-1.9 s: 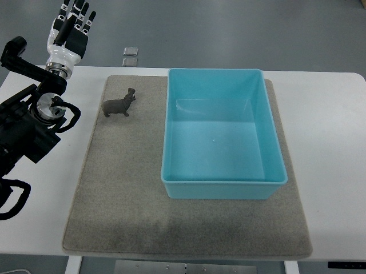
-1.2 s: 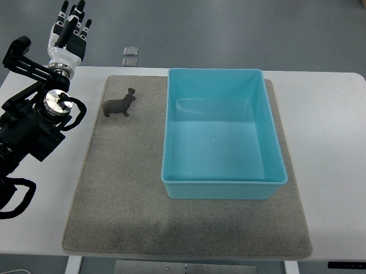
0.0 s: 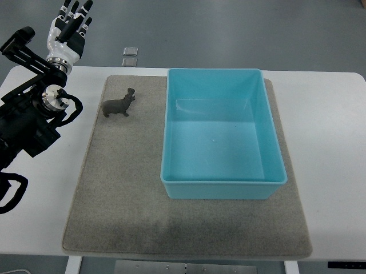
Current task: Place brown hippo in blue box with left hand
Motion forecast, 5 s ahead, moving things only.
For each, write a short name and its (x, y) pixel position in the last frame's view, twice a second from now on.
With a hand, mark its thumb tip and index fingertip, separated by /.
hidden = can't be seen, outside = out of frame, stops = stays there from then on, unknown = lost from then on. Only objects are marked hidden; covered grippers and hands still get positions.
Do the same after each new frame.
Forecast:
brown toy hippo: (118, 104) (118, 104) (118, 104) (118, 104) (118, 104) (118, 104) (118, 104) (118, 105) (117, 106) (116, 101) (126, 77)
black and white robot hand: (90, 1)/(69, 0) (130, 40)/(113, 16) (134, 68)/(130, 32) (115, 93)/(127, 55) (110, 114)/(132, 78) (112, 116)/(133, 80) (119, 120)/(140, 85) (120, 120)/(140, 88) (120, 117)/(134, 97) (119, 111)/(131, 94) (128, 88)/(141, 71)

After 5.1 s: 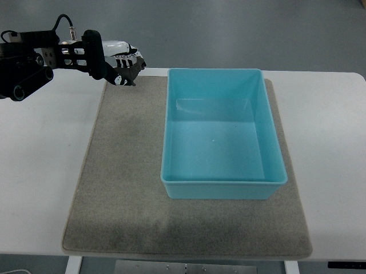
brown toy hippo: (128, 73) (151, 60) (182, 58) (205, 78) (209, 97) (208, 108) stops
black and white robot hand: (130, 83)/(143, 66) (152, 72)/(166, 54) (182, 71)/(198, 51) (204, 90)/(221, 70) (208, 109)/(227, 89) (206, 108)/(230, 81) (202, 88)/(220, 56) (192, 49)/(193, 9) (173, 13)/(158, 0) (147, 1)/(123, 0) (134, 5)/(111, 1)

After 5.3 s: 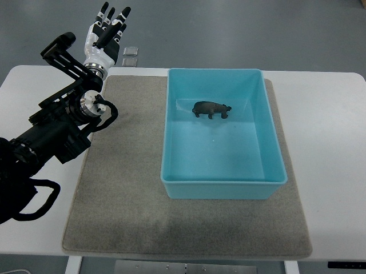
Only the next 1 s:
black and white robot hand: (129, 8)/(107, 2) (134, 12)/(113, 6) (138, 14)/(117, 8)

